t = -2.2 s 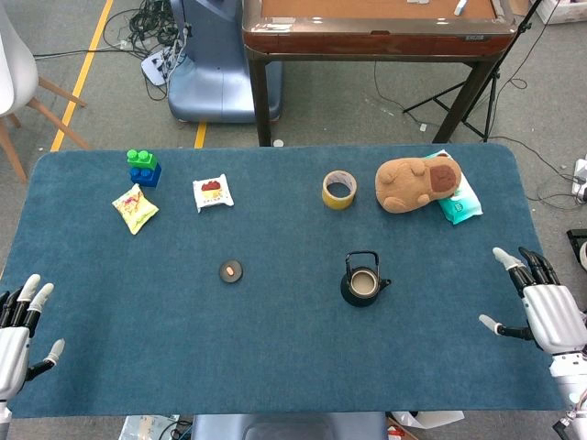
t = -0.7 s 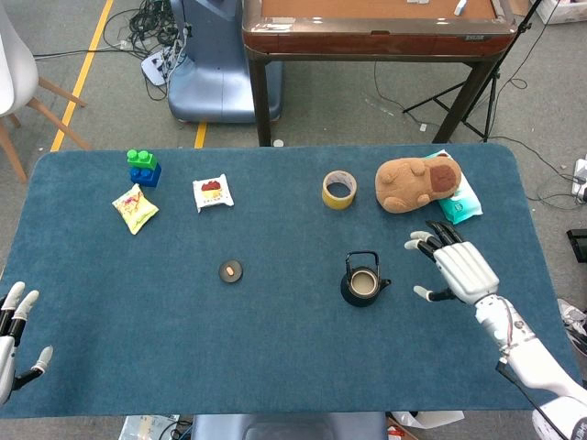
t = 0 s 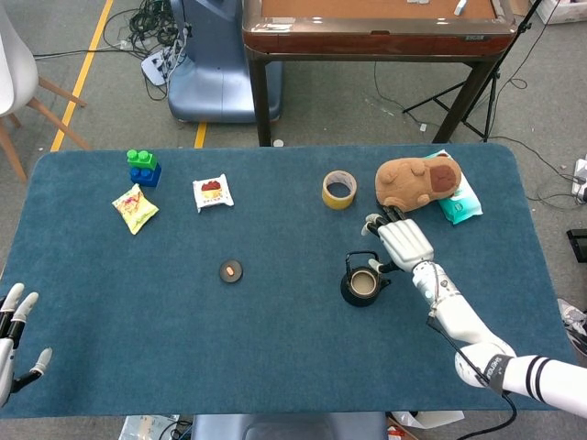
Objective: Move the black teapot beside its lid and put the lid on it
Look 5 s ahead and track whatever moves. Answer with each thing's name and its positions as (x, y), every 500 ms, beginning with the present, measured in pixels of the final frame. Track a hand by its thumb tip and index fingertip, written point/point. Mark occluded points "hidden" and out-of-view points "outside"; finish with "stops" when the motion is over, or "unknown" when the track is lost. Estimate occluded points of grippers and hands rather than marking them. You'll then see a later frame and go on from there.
black teapot: (362, 283) (362, 283) (362, 283) (362, 283) (355, 280) (321, 265) (290, 255) (281, 250) (261, 250) stops
left robot hand: (50, 349)/(36, 293) (49, 350)/(35, 294) (45, 351)/(31, 295) (43, 350)/(28, 295) (43, 349)/(28, 294) (42, 350)/(27, 294) (36, 353)/(20, 297) (33, 353)/(16, 297) (29, 355)/(10, 300) (26, 357)/(6, 302) (25, 358)/(5, 303)
right robot hand: (370, 261)/(363, 233) (356, 261)/(351, 238) (354, 260)/(353, 246) (353, 259)/(355, 251) (347, 256)/(352, 251) (322, 246)/(329, 242) (286, 238)/(293, 234) (267, 232)/(272, 228) (255, 232)/(260, 228) (249, 232)/(256, 228) (249, 231)/(255, 227)

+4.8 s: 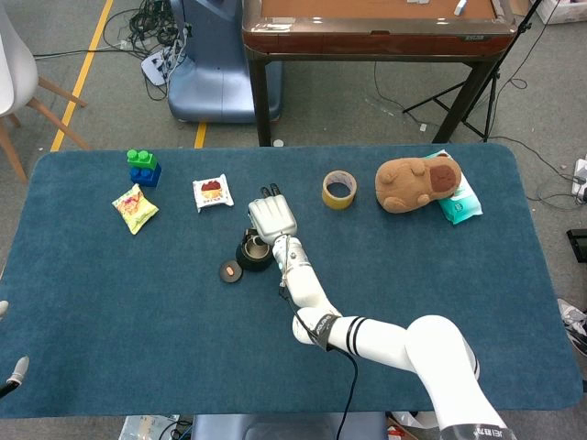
left robot hand: (26, 357)/(6, 302) (24, 358)/(4, 303) (24, 358)/(3, 304) (33, 350)/(17, 298) (56, 330)/(51, 281) (95, 307)/(104, 266) (139, 288)/(152, 255) (168, 281)/(181, 249) (198, 285)/(207, 254) (216, 285)/(227, 254) (222, 288)/(235, 254)
right robot hand: (249, 230)/(255, 226) (249, 232)/(254, 228) (251, 234)/(250, 211) (269, 237)/(258, 185) (307, 235)/(292, 175) (381, 245)/(377, 181) (449, 271)/(460, 208) (461, 269)/(479, 206) (472, 269)/(493, 206) (482, 270)/(505, 208) (488, 271)/(513, 209)

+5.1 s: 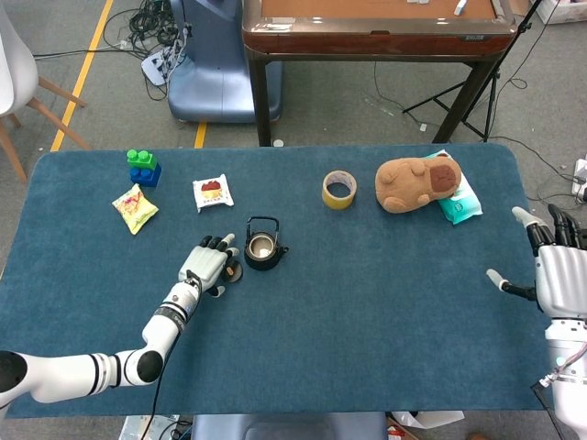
round black teapot lid: (230, 271) (230, 271) (230, 271) (230, 271) (230, 271) (222, 269) (222, 262) (240, 253) (262, 247) stops
left robot hand: (223, 289)/(237, 254) (225, 287)/(236, 257) (225, 285)/(234, 258) (224, 283)/(233, 259) (224, 283)/(231, 259) (217, 280)/(223, 256) (218, 275)/(223, 250) (237, 267)/(242, 239) (258, 261)/(263, 234) (264, 259)/(271, 233) (260, 258)/(266, 232)
right robot hand: (489, 271)/(515, 209) (493, 272)/(519, 211) (496, 271)/(523, 211) (501, 271)/(529, 212) (502, 271)/(530, 212) (499, 270)/(528, 211) (495, 270)/(524, 210) (495, 271)/(524, 212) (503, 272)/(532, 213) (515, 273)/(548, 214) (518, 274)/(552, 214)

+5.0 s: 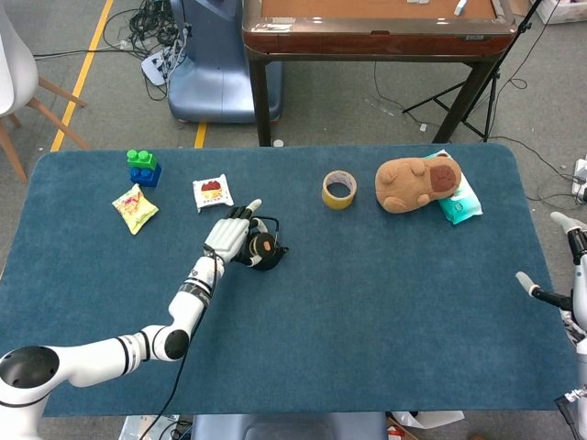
left robot hand: (260, 258)/(266, 232) (257, 258)/(263, 230) (254, 255)/(260, 207) (259, 244)/(251, 239) (255, 239)/(243, 238) (257, 248)/(248, 241) (258, 249)/(249, 239) (262, 250)/(252, 242) (260, 244)/(251, 236) (204, 232)/(198, 211) (127, 247)/(116, 219)
right robot hand: (518, 274)/(552, 214) (515, 274)/(548, 214) (517, 274)/(552, 214) (513, 273)/(547, 213) (514, 271)/(547, 214) (514, 271)/(545, 215) (514, 272)/(547, 216) (517, 272)/(549, 216) (518, 271)/(550, 216) (508, 278)/(535, 220) (493, 294)/(510, 230)

